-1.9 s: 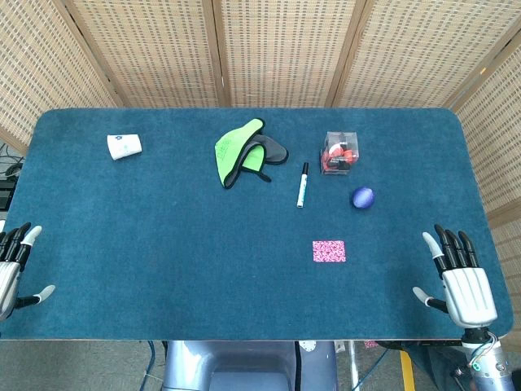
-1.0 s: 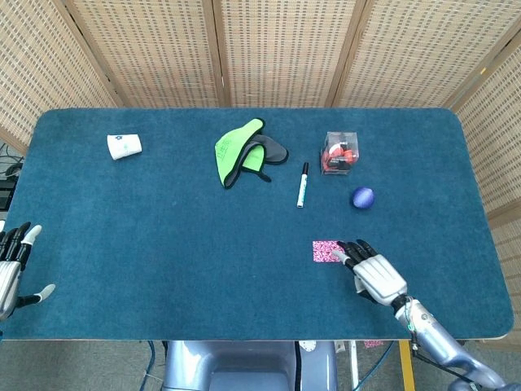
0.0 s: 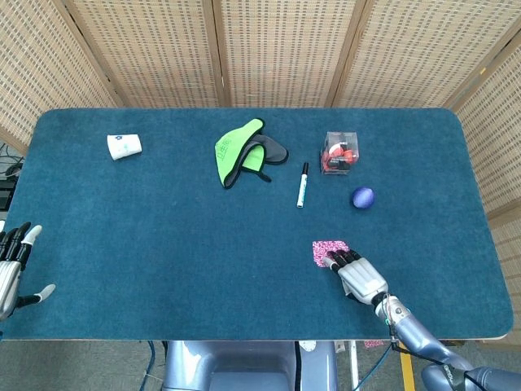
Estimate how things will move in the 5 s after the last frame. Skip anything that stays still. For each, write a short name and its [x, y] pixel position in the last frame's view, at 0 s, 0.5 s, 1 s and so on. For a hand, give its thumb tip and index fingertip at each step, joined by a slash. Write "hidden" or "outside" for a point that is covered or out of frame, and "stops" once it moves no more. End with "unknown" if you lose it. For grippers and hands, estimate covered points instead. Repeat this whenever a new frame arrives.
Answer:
pink patterned playing card: [333, 255] [336, 277] [339, 285] stops
pink patterned playing card: [331, 253] [333, 258] [333, 260] [344, 254] [363, 242] [367, 239] stops
right robot hand: [344, 280]/[323, 259] [349, 298]/[324, 276] [344, 296]/[318, 274] [352, 285]/[328, 263] [367, 273]/[347, 248] [352, 265]/[336, 231] [334, 267]/[326, 235] [325, 266]/[320, 237] [327, 263]/[322, 236] stops

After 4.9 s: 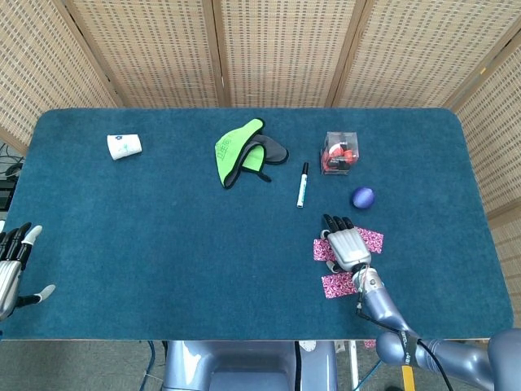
pink patterned playing card: [330, 249] [330, 249] [330, 249] [330, 249] [332, 267] [335, 282] stops
right robot hand: [328, 262]/[322, 236] [327, 261]/[322, 236] [328, 260]/[323, 236] [328, 260]/[323, 236] [332, 279]/[324, 254] [336, 294]/[326, 269] [339, 295]/[329, 271] [340, 295]/[328, 270] [342, 274]/[333, 246] [352, 255]/[349, 226] [362, 247]/[362, 219]

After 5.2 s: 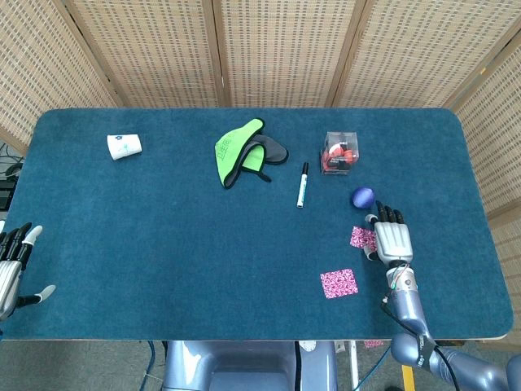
pink patterned playing card: [367, 239] [367, 239] [367, 240] [366, 241] [367, 241] [370, 241] [369, 242] [354, 258] [337, 281] stops
right robot hand: [366, 247]/[366, 219] [366, 249]/[369, 222] [365, 254]/[369, 225] [365, 252]/[369, 229] [366, 252]/[370, 229] [369, 253]/[373, 231] [369, 253]/[371, 231] [357, 270]/[355, 245] [344, 292]/[337, 267] stops

